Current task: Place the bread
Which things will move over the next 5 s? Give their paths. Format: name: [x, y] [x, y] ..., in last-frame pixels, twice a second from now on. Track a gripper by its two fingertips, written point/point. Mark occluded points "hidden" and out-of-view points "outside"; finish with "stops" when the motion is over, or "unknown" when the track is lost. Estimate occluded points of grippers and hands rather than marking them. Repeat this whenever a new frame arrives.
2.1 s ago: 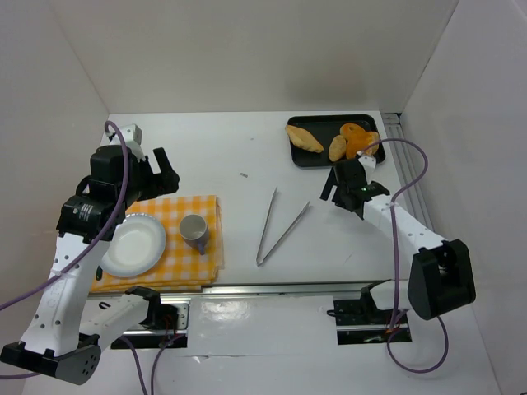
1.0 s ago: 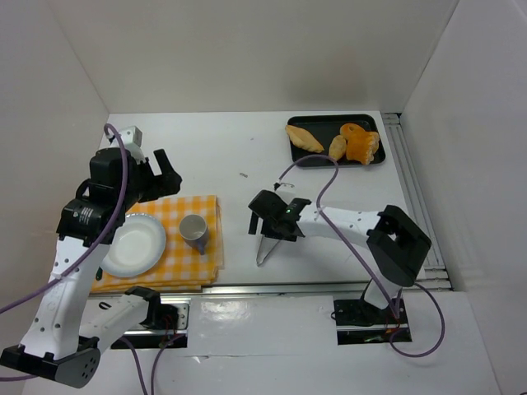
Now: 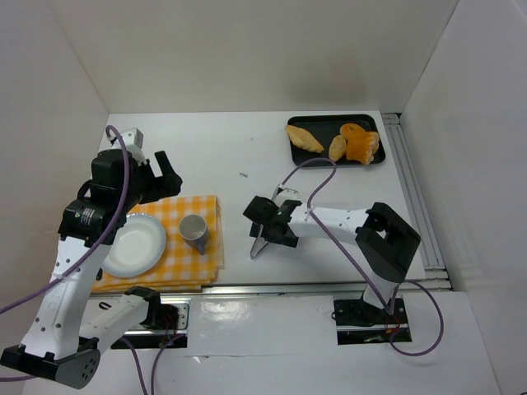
metal tongs: [270, 221] [265, 217] [260, 216] [257, 214] [274, 199] [316, 161] [331, 161] [337, 165] [339, 168] [338, 166] [337, 161]
robot's right gripper: [260, 232]/[287, 240] [257, 227]/[283, 233] [253, 226]/[280, 222] [252, 226]/[275, 216] [265, 214]/[271, 212] [317, 167]/[326, 169] [330, 166]/[340, 170] [337, 171]/[349, 177] [332, 178]/[344, 184] [332, 173]/[340, 177] [331, 164]/[341, 168]

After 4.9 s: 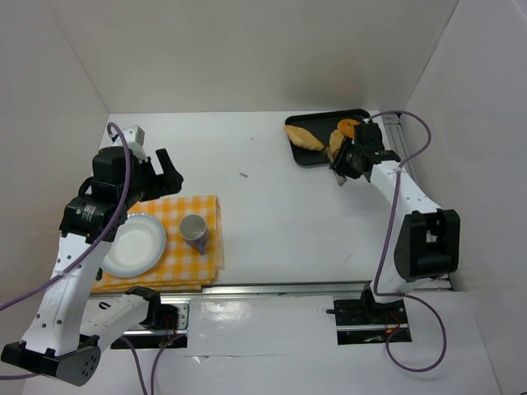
metal tongs: [337, 162] [338, 160] [338, 162] [332, 157] [297, 154] [196, 206] [168, 228] [188, 191] [316, 146] [322, 160] [311, 148]
small oval bread roll: [336, 143] [336, 143] [336, 143] [327, 137] [274, 130] [154, 200] [132, 233] [135, 239] stops
robot's left gripper: [150, 182]/[181, 176] [149, 182]/[180, 176] [149, 182]/[180, 176] [148, 182]/[179, 175] [135, 171]/[168, 163] [108, 156]/[143, 143] [107, 154]/[142, 141] [111, 153]/[146, 141] [113, 152]/[148, 141] [124, 154]/[158, 143] [126, 154]/[159, 144]
robot's right gripper: [331, 167]/[340, 171] [335, 161]/[346, 166] [333, 169]/[344, 174] [336, 160]/[343, 163] [288, 151]/[295, 152] [188, 214]/[193, 211] [175, 239]/[184, 231] [192, 194]/[203, 187] [316, 149]/[329, 152] [317, 161]/[330, 163] [308, 150]/[320, 151]

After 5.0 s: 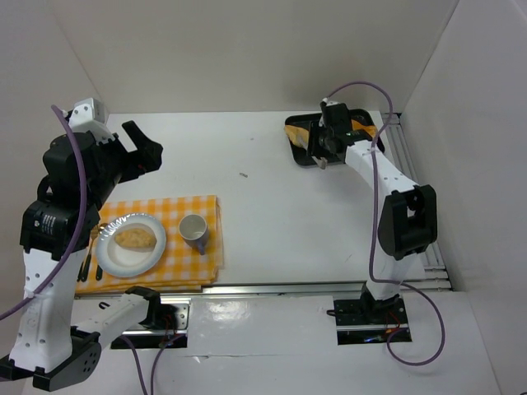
metal tongs: [311, 148] [309, 146] [308, 146] [307, 148] [298, 144] [205, 169] [164, 217] [158, 232] [159, 229] [221, 194] [260, 187]
long pointed bread: [303, 137] [301, 137] [301, 137] [300, 137] [286, 139] [182, 163] [138, 216] [131, 237] [132, 249] stops
robot's left gripper: [126, 154]/[159, 144] [126, 155]/[159, 144] [126, 155]/[159, 144] [124, 155]/[158, 145] [122, 155]/[156, 145] [111, 149]/[146, 138] [103, 147]/[139, 135] [103, 148]/[139, 135] [104, 148]/[140, 136] [103, 148]/[140, 136] [145, 155]/[177, 148]
robot's right gripper: [308, 151]/[321, 152] [302, 152]/[315, 152] [301, 153]/[314, 152] [304, 153]/[310, 152] [302, 143]/[308, 142] [216, 165]/[222, 162] [163, 229]/[167, 224] [161, 238]/[166, 231] [159, 238]/[166, 227] [200, 210]/[210, 201] [267, 201]/[279, 197]

